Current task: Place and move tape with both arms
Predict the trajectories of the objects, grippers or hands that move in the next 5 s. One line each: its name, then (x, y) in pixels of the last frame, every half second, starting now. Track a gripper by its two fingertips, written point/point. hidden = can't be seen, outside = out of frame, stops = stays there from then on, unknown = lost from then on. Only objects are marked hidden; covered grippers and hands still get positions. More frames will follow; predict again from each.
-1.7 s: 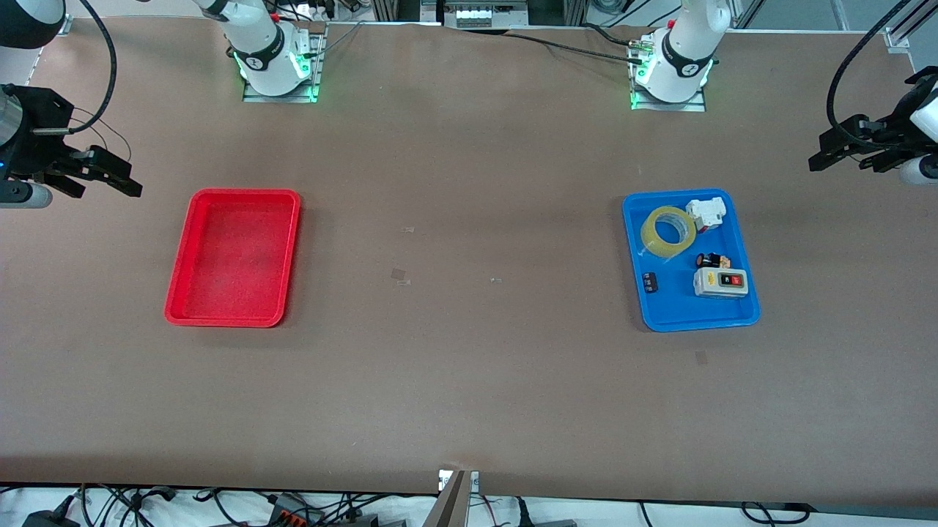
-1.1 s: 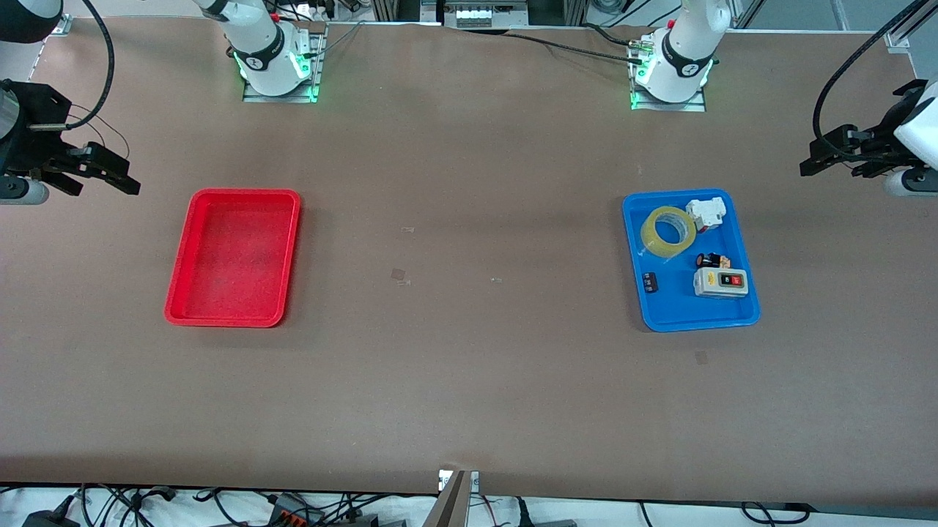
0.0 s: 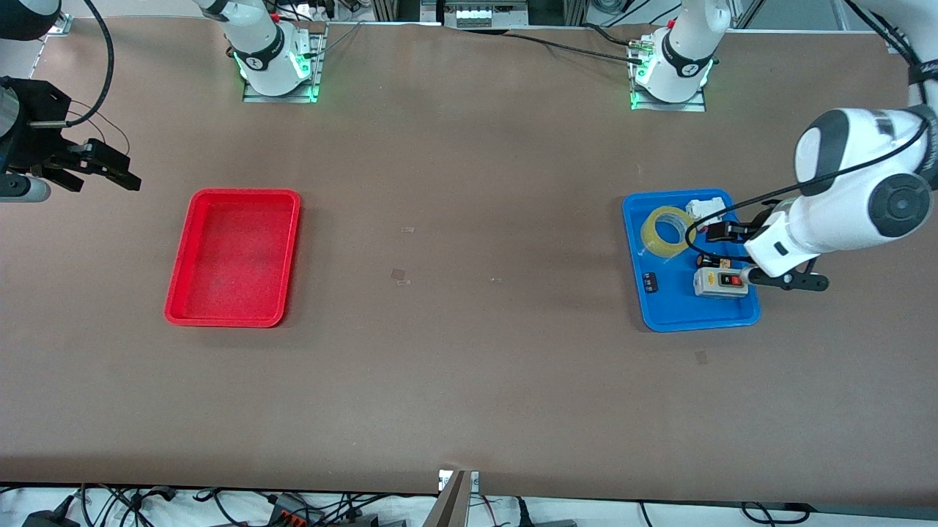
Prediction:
yellow tape roll: (668, 231) (668, 231) (668, 231) (668, 231) (593, 236) (516, 241) (439, 246) stops
robot's left gripper: (713, 236)/(758, 241) (684, 239)/(724, 243) (673, 233)/(711, 236) (678, 225)/(697, 227) (692, 227)/(701, 227) (572, 229)/(580, 226) (454, 235)/(459, 232) (457, 253)/(485, 233) (579, 262)/(616, 237) (698, 215)/(743, 202) (785, 152)/(840, 157)
robot's right gripper: (72, 181)/(129, 182) (72, 181)/(129, 182) (72, 181)/(129, 182) (72, 181)/(129, 182) (72, 181)/(129, 182) (73, 181)/(130, 182) (78, 182)/(135, 182) (90, 184)/(147, 183) (215, 222)/(263, 211) (353, 250)/(396, 245) (397, 251)/(437, 250)

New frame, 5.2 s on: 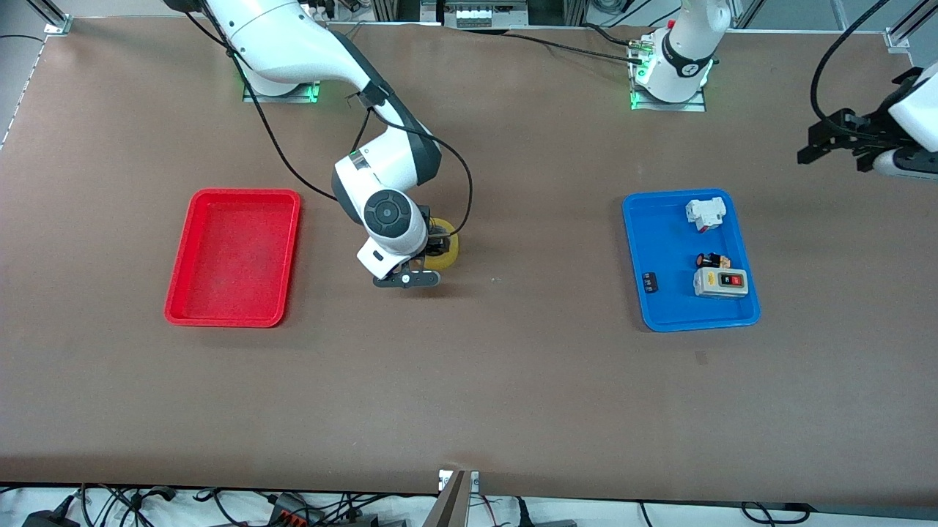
yellow tape roll: (434, 243) (434, 243) (434, 243) (415, 256) (258, 259) (233, 256) stops
robot's left gripper: (808, 158)/(868, 166) (821, 199)/(885, 207) (814, 195)/(875, 204) (809, 187)/(870, 196) (806, 192)/(866, 201) (806, 192)/(865, 201) (806, 190)/(865, 199) (803, 187)/(862, 190) stops
robot's right gripper: (394, 251)/(433, 250) (392, 246)/(430, 245) (404, 246)/(421, 245) (387, 251)/(396, 252) (213, 257)/(222, 257) (203, 253)/(211, 253) (206, 251)/(216, 252) (163, 257)/(206, 259) (104, 253)/(156, 252) (63, 255)/(120, 256) (45, 259)/(104, 261)

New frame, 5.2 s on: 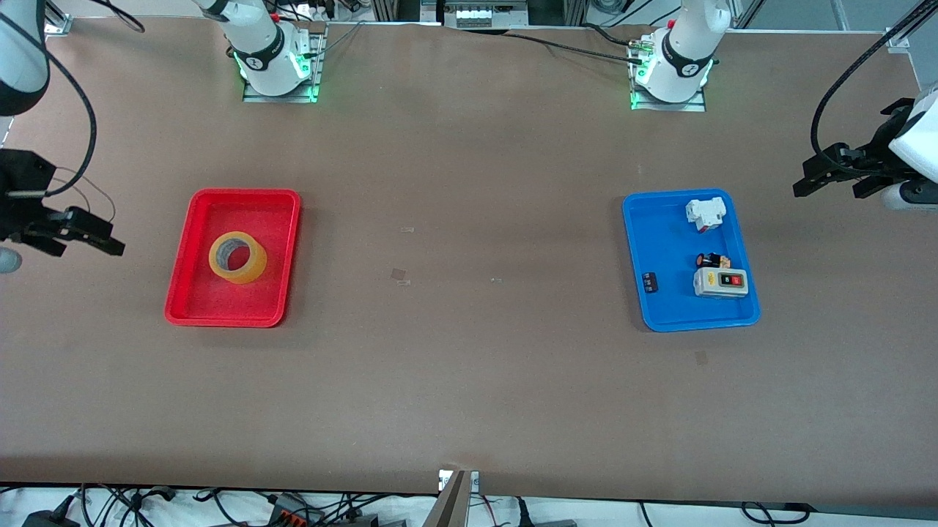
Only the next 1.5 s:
robot's right gripper: (54, 246)/(112, 247) (68, 214)/(124, 215) (69, 205)/(125, 206) (70, 204)/(126, 205)

